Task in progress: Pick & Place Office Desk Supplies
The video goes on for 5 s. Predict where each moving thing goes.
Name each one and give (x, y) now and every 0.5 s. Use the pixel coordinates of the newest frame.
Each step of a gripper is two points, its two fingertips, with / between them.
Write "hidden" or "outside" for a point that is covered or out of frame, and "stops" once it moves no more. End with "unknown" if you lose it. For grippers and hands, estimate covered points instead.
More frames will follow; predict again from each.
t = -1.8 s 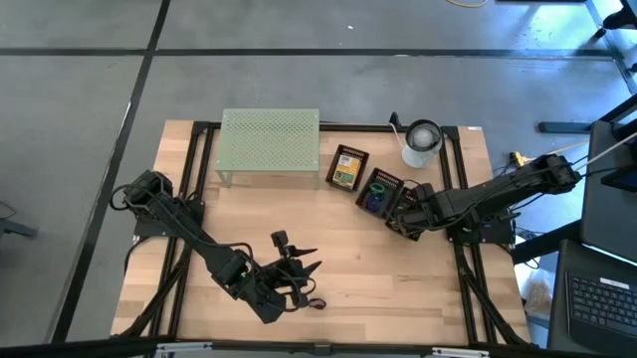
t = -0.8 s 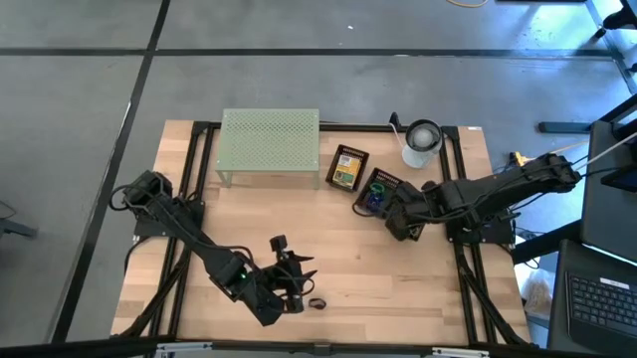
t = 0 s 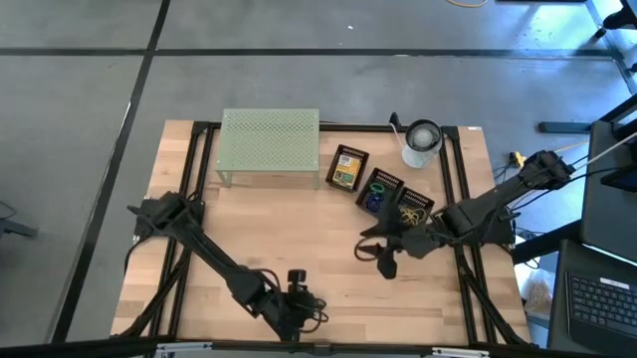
small dark correction tape dispenser: (317, 303) hidden hidden (326, 270) (330, 260) (334, 265) (344, 263) (344, 266) (342, 270) (343, 271) (345, 265)
robot's left gripper: (315, 300)/(314, 313) (314, 297)/(314, 309) (314, 300)/(314, 300) (323, 270)/(323, 270) (326, 257)/(326, 258) (329, 265)/(330, 265) (341, 262)/(341, 262) (341, 263)/(341, 264) (341, 270)/(341, 271) stops
robot's right gripper: (359, 248)/(361, 235) (350, 264)/(351, 250) (350, 272)/(350, 257) (353, 286)/(350, 270) (346, 281)/(345, 264) (344, 282)/(342, 263) (341, 280)/(339, 263) (340, 272)/(340, 271) (340, 273)/(339, 268) stops

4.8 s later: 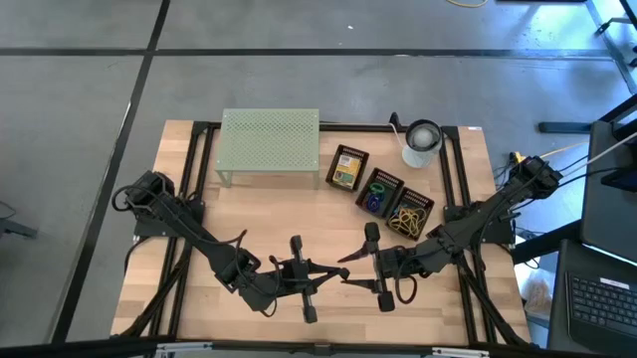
small dark correction tape dispenser: (343, 272) (348, 254) (352, 235) (384, 217) (399, 214) hidden hidden hidden hidden (388, 201) (382, 191)
robot's left gripper: (340, 270)/(340, 271) (340, 270)/(340, 271) (339, 269)/(340, 279) (335, 269)/(337, 280) (334, 267)/(336, 278) (333, 242)/(335, 253) (332, 209)/(332, 218) (339, 199)/(338, 208) (352, 192)/(351, 200) (352, 186)/(351, 197) (350, 185)/(348, 200)
robot's right gripper: (341, 281)/(338, 262) (340, 272)/(340, 271) (355, 235)/(355, 234) (410, 212)/(410, 211) (417, 212)/(420, 211) (411, 211)/(423, 204) (406, 210)/(421, 201) (392, 201)/(407, 193) (391, 193)/(406, 185) (392, 185)/(408, 175) (394, 176)/(411, 168)

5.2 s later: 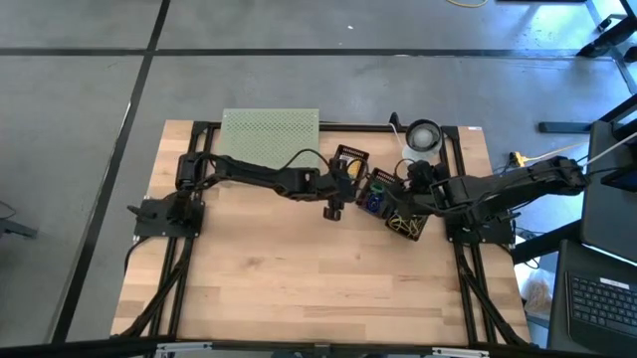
small dark correction tape dispenser: (378, 184) (369, 178) (360, 174) hidden hidden hidden hidden hidden hidden hidden hidden
black basket with yellow packet: (347, 168) (347, 168) (347, 168) (347, 168) (347, 168) (348, 167) (350, 168) (348, 173) (343, 178) stops
robot's left gripper: (351, 182)/(349, 196) (345, 182)/(343, 195) (344, 181)/(342, 195) (312, 176)/(313, 189) (299, 176)/(301, 188) (299, 175)/(301, 188) (299, 178)/(301, 191) (313, 191)/(313, 204) (334, 195)/(333, 208) (336, 197)/(335, 209) (336, 206)/(335, 213)
robot's right gripper: (394, 174)/(412, 167) (395, 172)/(412, 165) (377, 179)/(391, 167) (346, 196)/(352, 179) (342, 194)/(348, 180) (345, 189)/(346, 186) (349, 187)/(349, 186) (351, 189)/(351, 189) (348, 198)/(348, 198) (344, 203)/(344, 203) (344, 204)/(344, 204)

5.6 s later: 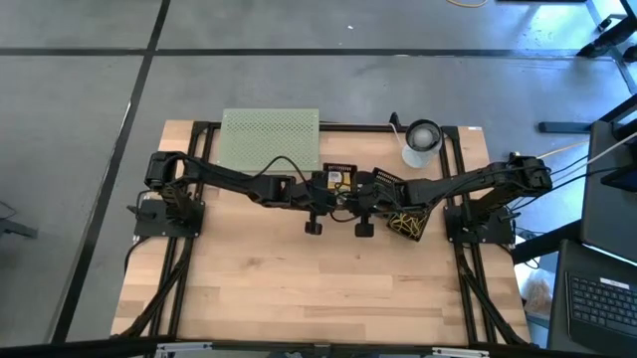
black basket with yellow packet: (339, 184) (332, 170) (324, 156) (308, 145) (258, 144) (234, 142) (230, 140) stops
robot's left gripper: (335, 206)/(335, 207) (335, 208)/(335, 208) (338, 190)/(338, 190) (305, 164)/(305, 164) (247, 157)/(247, 158) (230, 163)/(230, 163) (229, 160)/(229, 163) (232, 149)/(234, 156) (253, 156)/(254, 166) (259, 170)/(257, 181) (262, 187)/(259, 198)
robot's right gripper: (344, 205)/(344, 204) (356, 206)/(358, 190) (365, 198)/(370, 181) (366, 198)/(370, 182) (365, 197)/(369, 181) (364, 197)/(368, 181) (364, 197)/(368, 181) (365, 202)/(369, 187) (361, 218)/(366, 205) (369, 224)/(375, 211) (377, 219)/(378, 216)

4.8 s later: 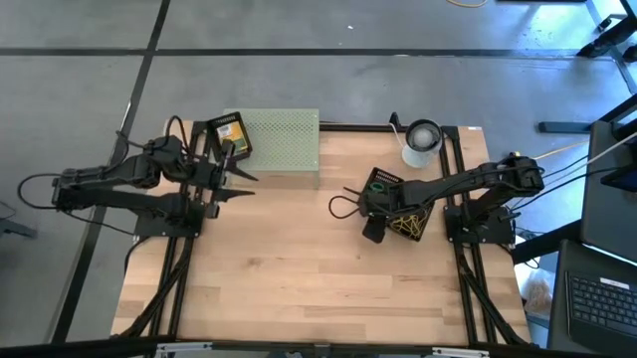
black basket with green and blue scissors: (379, 193) (379, 192) (357, 190) (344, 189) (344, 190) (344, 189) (343, 185) (342, 182) (337, 173) (325, 160) (291, 144)
robot's left gripper: (259, 181)/(256, 192) (276, 196)/(272, 209) (294, 216)/(288, 229) (320, 205)/(316, 218) (338, 202)/(335, 215) (340, 201)/(338, 211) (338, 208)/(337, 211) (336, 207)/(336, 207) (336, 206)/(336, 206) (323, 185)/(323, 185) (286, 164)/(286, 165)
robot's right gripper: (371, 222)/(375, 212) (378, 217)/(378, 217) (361, 213)/(361, 212) (347, 211)/(347, 211) (348, 210)/(348, 209) (348, 210)/(348, 210) (347, 208)/(347, 208) (346, 208)/(346, 203) (362, 207)/(364, 193) (376, 197)/(378, 184) (376, 194)/(378, 183)

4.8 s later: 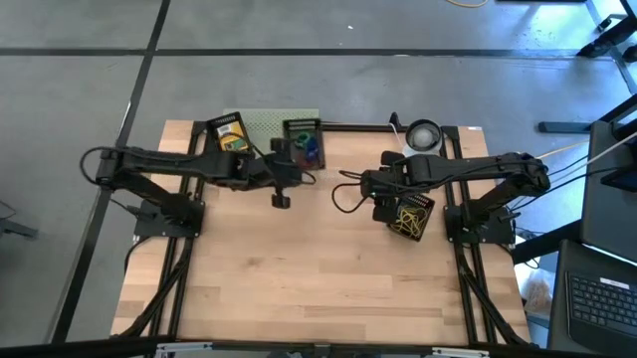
black basket with green and blue scissors: (305, 145) (271, 141) (268, 138) stops
black basket with yellow rubber bands: (410, 214) (410, 214) (410, 214) (410, 214) (410, 214) (410, 214) (410, 214) (410, 214) (405, 214) (375, 209) (339, 207)
robot's left gripper: (303, 170)/(303, 171) (272, 163)/(272, 163) (267, 162)/(267, 162) (264, 153)/(264, 158) (267, 157)/(268, 164) (281, 180)/(282, 187) (285, 195)/(285, 202) (285, 196)/(286, 203) (288, 199)/(288, 208) (308, 213)/(307, 227) (310, 218)/(308, 232)
robot's right gripper: (377, 195)/(379, 183) (371, 194)/(374, 183) (371, 194)/(373, 183) (370, 194)/(372, 182) (380, 200)/(383, 189) (391, 228)/(395, 218) (401, 241)/(406, 232) (403, 242)/(407, 235) (403, 239)/(403, 239) (372, 235)/(373, 234) (343, 231)/(343, 231)

